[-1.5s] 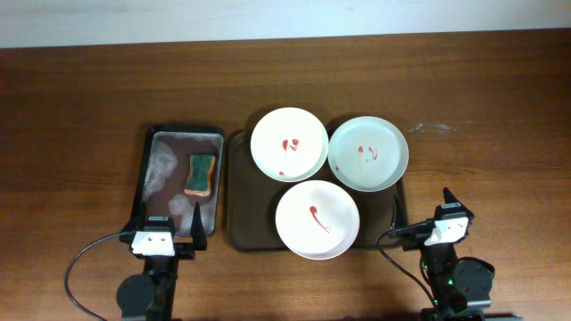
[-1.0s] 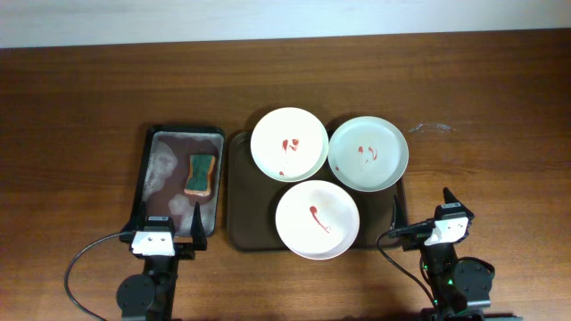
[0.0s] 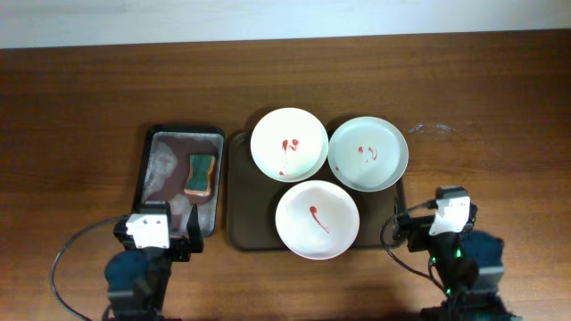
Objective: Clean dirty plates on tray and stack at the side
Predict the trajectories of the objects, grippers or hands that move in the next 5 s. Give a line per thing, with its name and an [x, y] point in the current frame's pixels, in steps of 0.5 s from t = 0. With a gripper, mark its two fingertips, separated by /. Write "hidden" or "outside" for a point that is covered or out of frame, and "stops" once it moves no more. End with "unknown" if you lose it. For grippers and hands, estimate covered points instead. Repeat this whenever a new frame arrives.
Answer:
green and orange sponge: [200, 175] [200, 175] [200, 175] [200, 175] [200, 175] [200, 183] [200, 194] [201, 195] [201, 183] [204, 206] [205, 184]
robot's left gripper: [146, 205]/[195, 206] [154, 184]/[201, 186] [171, 156]/[205, 157] [195, 175]/[213, 176] [197, 173]/[210, 174] [201, 181]/[201, 181] [202, 191]/[202, 191] [199, 182]/[199, 182] [192, 181]/[192, 181] [214, 205]/[214, 205] [206, 173]/[206, 173]
robot's right gripper: [396, 197]/[442, 191] [375, 183]/[415, 174] [362, 187]/[398, 184] [361, 189]/[392, 188] [363, 189]/[391, 188] [367, 202]/[389, 201] [354, 219]/[363, 219] [354, 216]/[354, 216] stops

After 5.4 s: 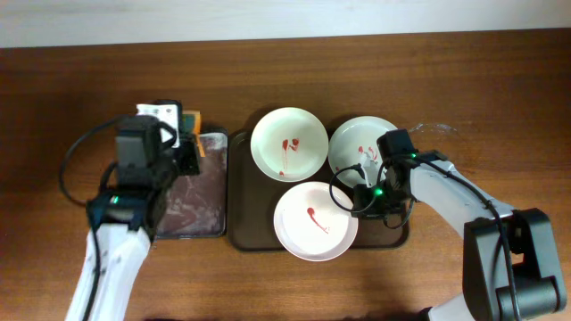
green and orange sponge: [191, 133] [198, 171] [257, 170] [334, 221] [315, 209] [306, 194] [297, 199] [219, 176] [201, 186] stops
pale pink plate: [316, 221] [316, 221] [316, 221] [316, 222] [314, 212] [314, 211] [314, 214] [314, 215] [315, 215] [330, 191] [342, 171]
robot's left gripper: [186, 135]/[186, 135] [197, 166]/[197, 166] [264, 168]/[264, 168] [336, 219]/[336, 219] [312, 205]/[312, 205] [304, 185]/[304, 185] [298, 209]/[298, 209] [214, 169]/[214, 169] [205, 183]/[205, 183] [191, 175]/[208, 176] [182, 181]/[204, 179]
robot's right gripper: [353, 215]/[354, 215] [353, 215]/[354, 215] [353, 215]/[353, 215] [354, 215]/[354, 215] [353, 214]/[353, 214] [353, 214]/[353, 214] [353, 215]/[353, 215] [349, 214]/[356, 214] [353, 219]/[353, 219] [380, 182]/[380, 182] [379, 152]/[379, 152]

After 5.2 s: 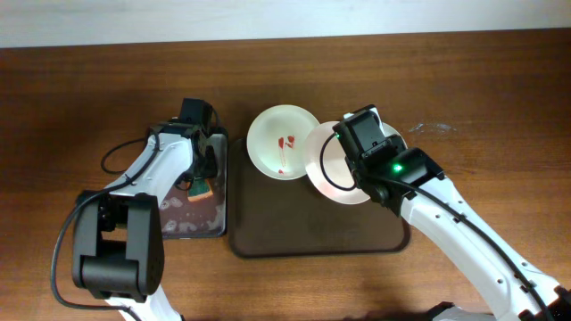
pale pink plate: [345, 163] [346, 164] [351, 160] [360, 146] [389, 146] [447, 162] [483, 171] stops
cream plate: [285, 142] [285, 142] [285, 142] [285, 142] [285, 142] [285, 142] [285, 142] [285, 142] [285, 142] [286, 146] [289, 165]
robot's left gripper: [183, 175]/[205, 172] [181, 169]/[206, 169] [197, 190]/[197, 190] [180, 172]/[202, 171] stops
robot's right gripper: [379, 152]/[379, 152] [379, 153]/[380, 153] [380, 155]/[380, 155] [390, 137]/[390, 137] [471, 140]/[471, 140] [520, 185]/[520, 185] [453, 132]/[471, 144] [327, 116]/[347, 106] [321, 136]/[329, 133] [316, 139]/[322, 138] [318, 144]/[318, 144]

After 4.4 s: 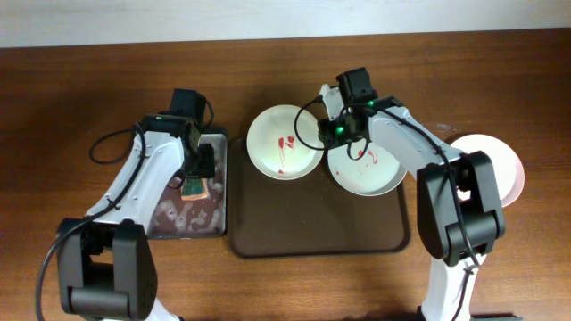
green and orange sponge: [194, 183] [194, 183] [194, 183] [194, 184] [194, 185] [195, 185] [195, 184] [195, 177] [195, 157] [182, 120] [176, 111]
cream plate: [285, 142] [288, 161] [291, 181] [289, 189] [284, 190] [281, 190] [281, 190] [281, 190] [283, 189] [283, 179] [283, 177]
robot's left gripper: [176, 173]/[205, 171] [176, 173]/[205, 171] [176, 173]/[205, 171] [184, 176]/[205, 171] [190, 184]/[191, 184] [189, 187]/[204, 190] [191, 180]/[203, 180] [197, 182]/[197, 182] [191, 162]/[191, 162] [177, 120]/[177, 120] [171, 118]/[171, 118]
robot's right gripper: [319, 138]/[324, 136] [318, 143]/[321, 143] [332, 177]/[332, 177] [318, 189]/[318, 189] [318, 189]/[318, 189] [318, 189]/[318, 189] [318, 189]/[318, 189] [313, 189]/[323, 189] [316, 175]/[325, 175] [320, 174]/[320, 174] [320, 175]/[320, 175]

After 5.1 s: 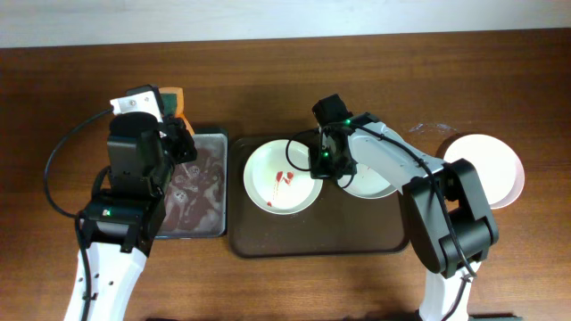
green and orange sponge: [176, 111] [179, 125] [183, 138] [230, 151] [277, 164] [295, 174] [269, 182] [270, 162] [291, 182] [252, 182] [228, 165]
robot's left gripper: [171, 118]/[171, 118] [171, 118]/[171, 118] [183, 150]/[183, 150] [210, 178]/[210, 178] [277, 164]/[277, 164] [295, 174]/[295, 174] [264, 182]/[264, 182] [270, 162]/[270, 162] [289, 185]/[289, 185] [249, 181]/[249, 181] [202, 168]/[202, 168]
robot's right gripper: [320, 175]/[320, 175] [320, 175]/[320, 175] [320, 176]/[320, 176] [320, 177]/[320, 177] [320, 179]/[321, 179] [321, 179]/[321, 179] [321, 180]/[321, 180] [321, 180]/[321, 180] [321, 181]/[321, 181] [321, 181]/[321, 181] [329, 167]/[329, 167]

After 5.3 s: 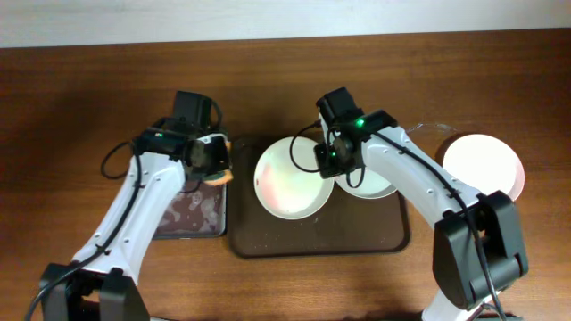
green and orange sponge: [218, 164] [260, 191] [234, 181] [216, 183] [205, 191] [205, 189] [205, 188] stops
cream plate: [294, 177] [285, 190] [284, 191] [291, 185] [305, 174] [324, 157] [325, 153] [323, 142] [318, 139] [384, 142] [468, 147]
robot's left gripper: [220, 162]/[220, 162] [262, 189]/[262, 189] [241, 168]/[241, 168] [201, 186]/[201, 186] [183, 188]/[205, 187] [193, 180]/[205, 179] [196, 189]/[210, 191] [185, 166]/[212, 167] [186, 167]/[214, 164] stops
robot's right gripper: [328, 168]/[328, 168] [322, 179]/[322, 179] [321, 180]/[321, 180] [318, 188]/[318, 188] [350, 150]/[350, 150] [350, 136]/[350, 136] [353, 134]/[353, 134] [356, 125]/[356, 125] [346, 125]/[346, 124] [409, 125]/[409, 125] [517, 169]/[517, 169]

